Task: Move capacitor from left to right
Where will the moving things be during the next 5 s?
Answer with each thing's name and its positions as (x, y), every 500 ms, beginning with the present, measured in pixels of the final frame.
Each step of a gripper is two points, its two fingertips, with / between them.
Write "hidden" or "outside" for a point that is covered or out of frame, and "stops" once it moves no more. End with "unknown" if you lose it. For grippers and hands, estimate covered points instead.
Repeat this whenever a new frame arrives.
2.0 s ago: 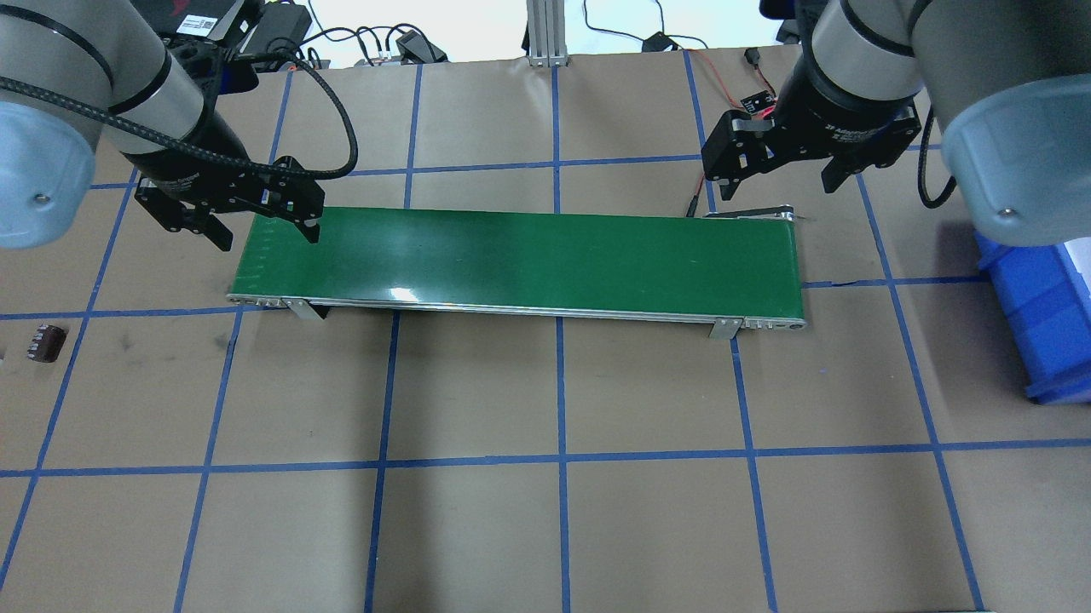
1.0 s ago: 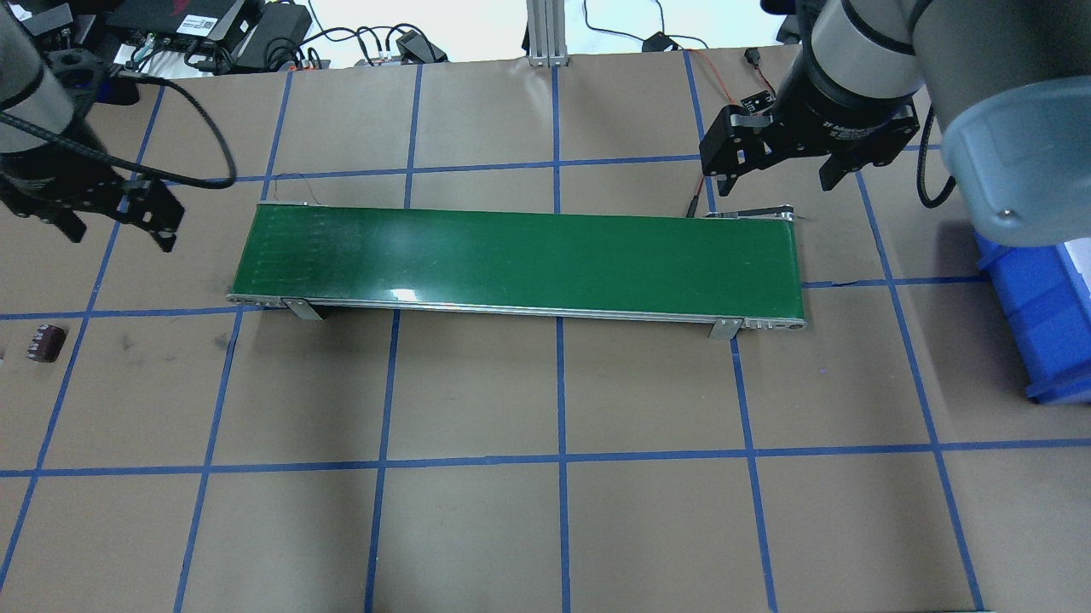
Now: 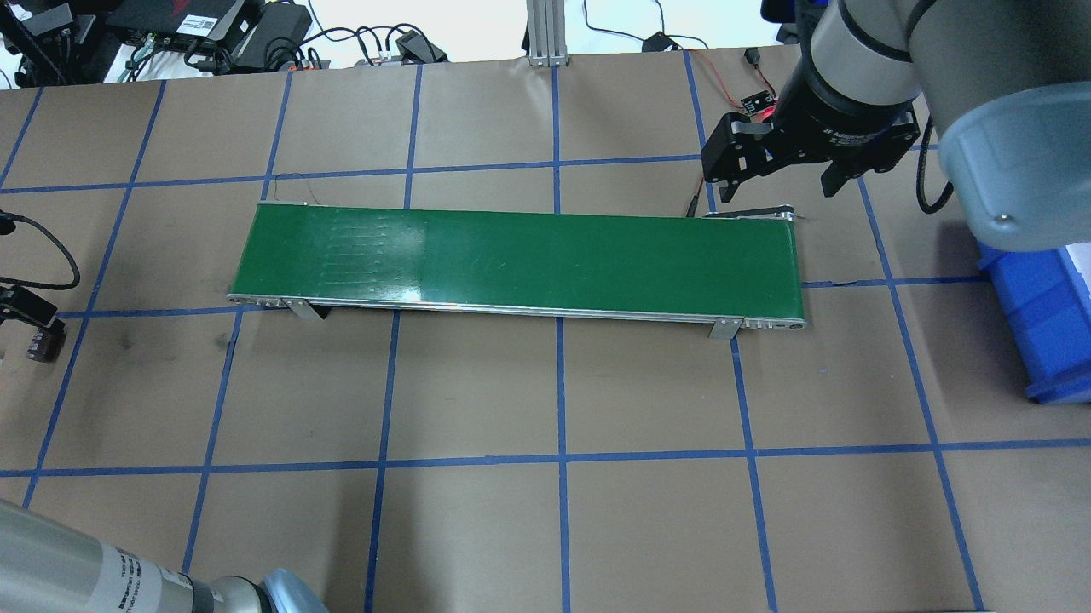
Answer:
small dark cylindrical capacitor: (46, 342) (46, 342) (46, 342) (48, 340) (26, 295) (123, 220) (226, 203) (257, 227) (268, 235) (289, 239) (316, 240)
robot's left gripper: (4, 323)/(58, 331) (19, 347)/(70, 351) (23, 349)/(73, 350) (42, 353)/(61, 353) (9, 308)/(32, 310) (110, 217)/(134, 223) (218, 205)/(241, 211) (249, 233)/(269, 239) (259, 246)/(279, 250) (254, 236)/(304, 244) (246, 211)/(314, 217)

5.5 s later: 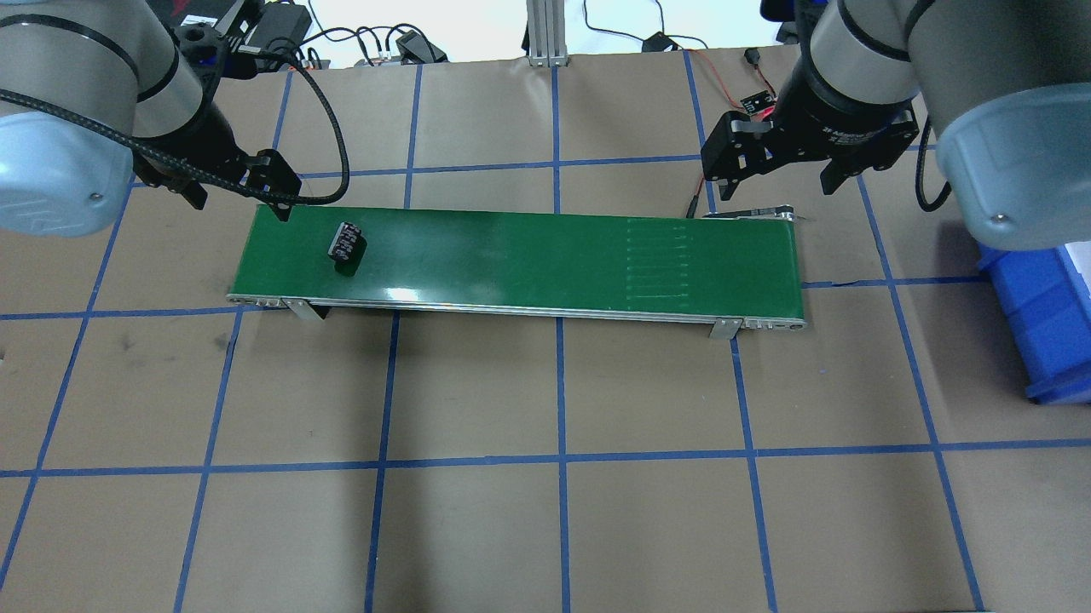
small dark cylindrical capacitor: (344, 242) (381, 244) (410, 246) (439, 246) (466, 247) (491, 248) (516, 249) (546, 250) (581, 252) (611, 253) (640, 255)
robot's left gripper: (202, 203)/(281, 213) (204, 203)/(283, 212) (206, 205)/(284, 213) (207, 206)/(285, 214) (209, 204)/(286, 213) (207, 202)/(285, 210) (201, 218)/(280, 226) (178, 226)/(264, 231) (204, 243)/(287, 243) (213, 252)/(294, 251) (215, 251)/(298, 248)
robot's right gripper: (722, 190)/(816, 186) (715, 229)/(800, 222) (676, 227)/(743, 222) (674, 238)/(739, 233) (655, 255)/(717, 257) (673, 251)/(733, 251) (673, 245)/(733, 245) (670, 242)/(731, 250) (664, 243)/(725, 253) (629, 250)/(690, 263) (624, 254)/(686, 266)

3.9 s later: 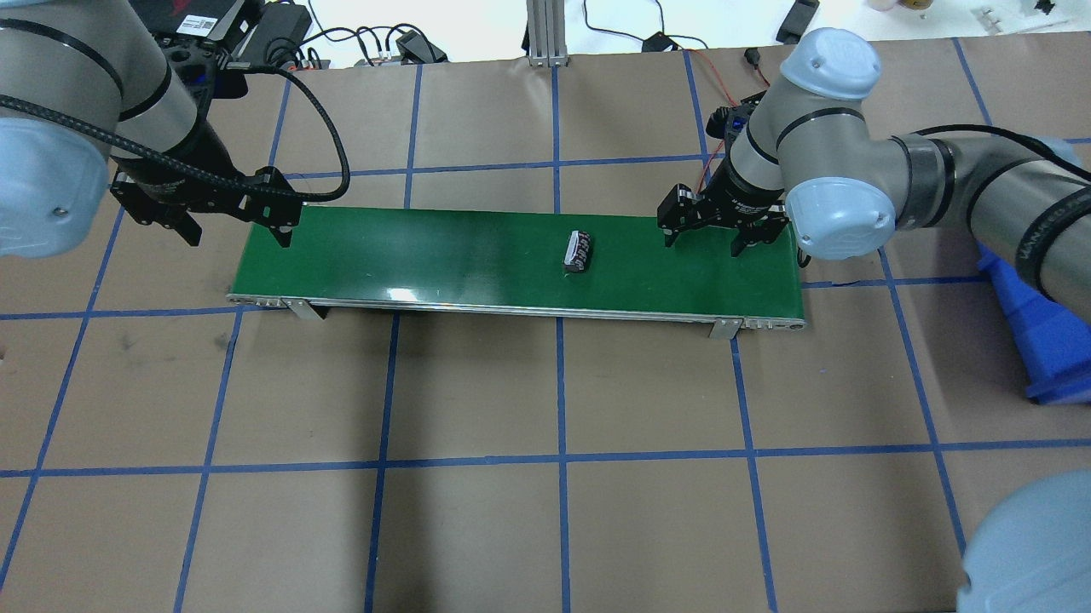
small dark cylindrical capacitor: (578, 252) (607, 253) (637, 255) (671, 251) (714, 235) (821, 209) (966, 210) (1040, 247) (1088, 271) stops
robot's left gripper: (203, 240)/(286, 241) (213, 251)/(294, 251) (219, 249)/(300, 246) (193, 281)/(281, 279) (187, 296)/(273, 303) (183, 292)/(269, 302) (182, 292)/(267, 303) (187, 289)/(269, 301) (182, 285)/(265, 296) (165, 267)/(251, 280) (212, 262)/(293, 269)
robot's right gripper: (666, 243)/(727, 253) (632, 250)/(693, 262) (624, 253)/(685, 266) (652, 259)/(699, 265) (695, 249)/(718, 249) (842, 197)/(868, 194) (1076, 204)/outside outside (1084, 272)/outside outside (1004, 174)/(1078, 156)

